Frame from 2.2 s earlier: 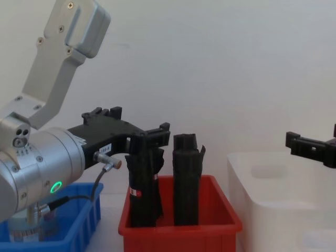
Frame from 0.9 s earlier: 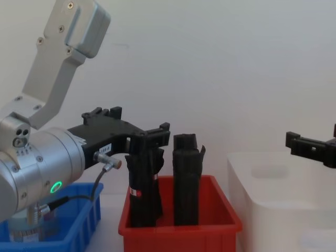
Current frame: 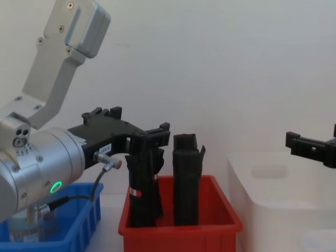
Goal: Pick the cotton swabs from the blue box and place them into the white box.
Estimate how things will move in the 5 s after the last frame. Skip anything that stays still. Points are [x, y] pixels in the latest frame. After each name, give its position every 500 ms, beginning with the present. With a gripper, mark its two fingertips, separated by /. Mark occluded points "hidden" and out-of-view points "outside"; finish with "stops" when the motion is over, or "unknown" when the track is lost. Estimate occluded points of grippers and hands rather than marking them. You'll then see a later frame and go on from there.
right gripper: [289, 139]/[335, 131] [285, 138]/[330, 130] [277, 137]/[319, 130] [258, 140]/[291, 132] [236, 146]/[261, 135] [214, 150]/[236, 137] [195, 155]/[216, 141] [178, 161]/[199, 145] [172, 163]/[194, 148] [169, 165]/[191, 149] [166, 166]/[188, 150]

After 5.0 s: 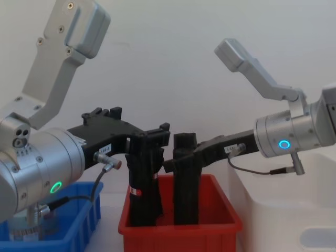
black roll of bags: [186, 195] [187, 195] [188, 194] [194, 160] [217, 110] [244, 97] [266, 112] [289, 127] [283, 152] [278, 178] [278, 188]
left gripper: [166, 130]/[117, 112] [166, 130]/[117, 112] [166, 130]/[117, 112] [166, 130]/[117, 112] [166, 130]/[117, 112] [166, 130]/[117, 112] [166, 130]/[117, 112] [166, 130]/[117, 112] [153, 122]/[105, 103] [139, 115]/[93, 93] [101, 120]/[57, 95]
right gripper: [166, 166]/[188, 150] [170, 164]/[185, 154] [171, 163]/[185, 154] [178, 129]/[193, 119] [202, 80]/[218, 68] [229, 68]/[245, 55] [252, 82]/[268, 70] [275, 96]/[291, 85] [268, 99]/[291, 88] [261, 102]/[290, 90] [258, 103]/[290, 91]

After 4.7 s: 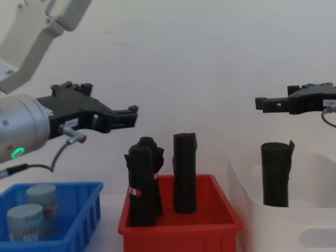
left gripper: [134, 112]/[88, 89] [79, 125]/[37, 99] [60, 158]/[21, 132] [56, 171]/[19, 146] [52, 184]/[17, 160] [48, 196]/[14, 172] [44, 205]/[10, 180] [46, 214]/[12, 188] [47, 222]/[13, 195] [43, 226]/[9, 201] [45, 229]/[10, 205]

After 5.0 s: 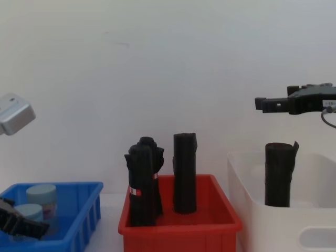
cotton swab jar with blue lid: [26, 232] [24, 232] [23, 232] [23, 223] [24, 208] [25, 182] [45, 124] [88, 77] [144, 41] [163, 43] [182, 45]
left gripper: [45, 229]/[10, 205] [44, 226]/[17, 207] [44, 225]/[18, 208] [44, 215]/[18, 198] [43, 198]/[16, 182] [43, 170]/[15, 156] [60, 110]/[29, 99] [102, 61]/[71, 53] [158, 22]/[128, 18] [177, 24]/[148, 19] [196, 25]/[168, 21]
right gripper: [258, 103]/[290, 91] [258, 103]/[290, 91] [258, 103]/[290, 91] [258, 103]/[290, 91] [258, 103]/[290, 91] [258, 103]/[290, 91] [247, 100]/[277, 86] [231, 100]/[258, 83] [214, 103]/[238, 83] [203, 104]/[228, 80] [191, 105]/[217, 77]

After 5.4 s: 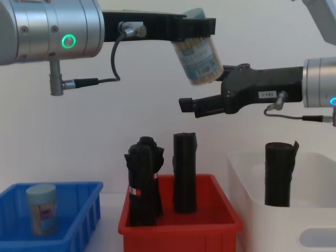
cotton swab jar with blue lid: [197, 47] [201, 48] [202, 49] [202, 51] [198, 56] [195, 58] [196, 59] [198, 61] [200, 61] [201, 61] [202, 61]
left gripper: [212, 26]/[184, 22] [216, 27]/[187, 24] [217, 29]/[188, 26] [216, 32]/[188, 28] [213, 36]/[185, 32] [211, 38]/[183, 34] [212, 39]/[184, 34] [215, 41]/[187, 37] [217, 42]/[189, 38] [218, 43]/[190, 39] [220, 44]/[192, 41]
right gripper: [182, 105]/[208, 74] [180, 99]/[207, 69] [180, 98]/[207, 68] [181, 100]/[207, 70] [182, 103]/[208, 73] [184, 108]/[209, 78] [184, 109]/[210, 79] [183, 104]/[210, 75] [183, 99]/[210, 72] [184, 93]/[210, 69] [184, 87]/[210, 67]

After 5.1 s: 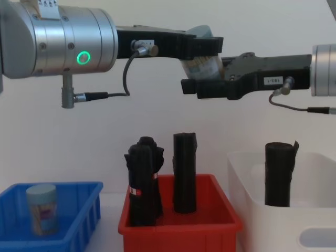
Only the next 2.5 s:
cotton swab jar with blue lid: [203, 61] [203, 58] [211, 56] [247, 64] [283, 85] [319, 159]
left gripper: [220, 45]/[192, 41] [222, 48]/[188, 41] [226, 48]/[181, 40] stops
right gripper: [184, 86]/[210, 66] [184, 84]/[209, 65] [192, 81]/[217, 63] [228, 88]/[254, 71] [264, 99]/[290, 85] [301, 129]/[323, 118]

